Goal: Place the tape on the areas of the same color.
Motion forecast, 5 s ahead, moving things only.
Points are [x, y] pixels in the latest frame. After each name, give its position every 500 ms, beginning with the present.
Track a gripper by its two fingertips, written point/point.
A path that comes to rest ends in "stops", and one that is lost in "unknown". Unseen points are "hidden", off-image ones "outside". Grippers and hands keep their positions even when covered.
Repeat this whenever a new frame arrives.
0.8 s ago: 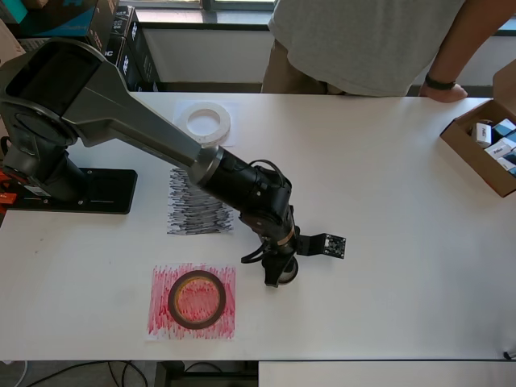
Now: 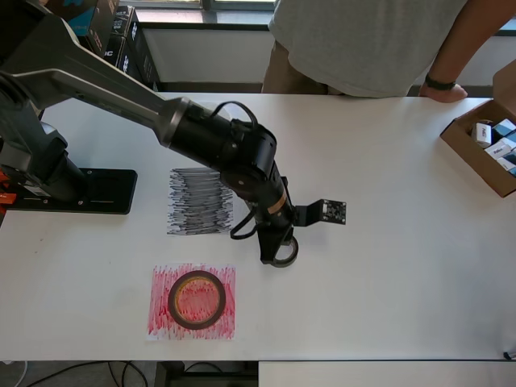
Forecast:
small black tape roll: [282, 252] [238, 178] [204, 187] [198, 190] [198, 192] [199, 193] [200, 194] stops
robot's right gripper: [286, 231]/[286, 235] [237, 165]/[238, 168] [202, 175]/[204, 178] [196, 178]/[197, 180] [197, 180]/[198, 183] [197, 180]/[198, 183] [197, 180]/[198, 183] [200, 178]/[202, 184] [200, 178]/[202, 191] [201, 148]/[206, 160] [159, 103]/[159, 104]

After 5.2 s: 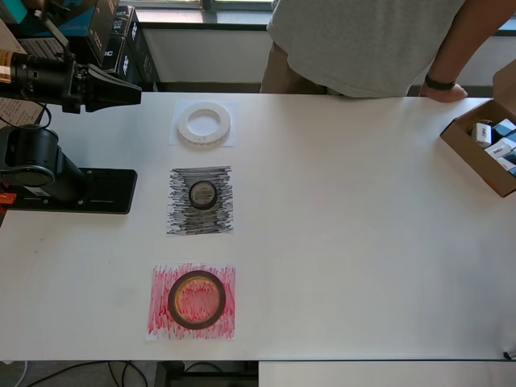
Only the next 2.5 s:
robot's right gripper: [138, 93]/[138, 93] [101, 76]/[101, 76] [121, 93]/[121, 93] [133, 106]/[133, 106] [141, 125]/[141, 125] [141, 127]/[141, 127]

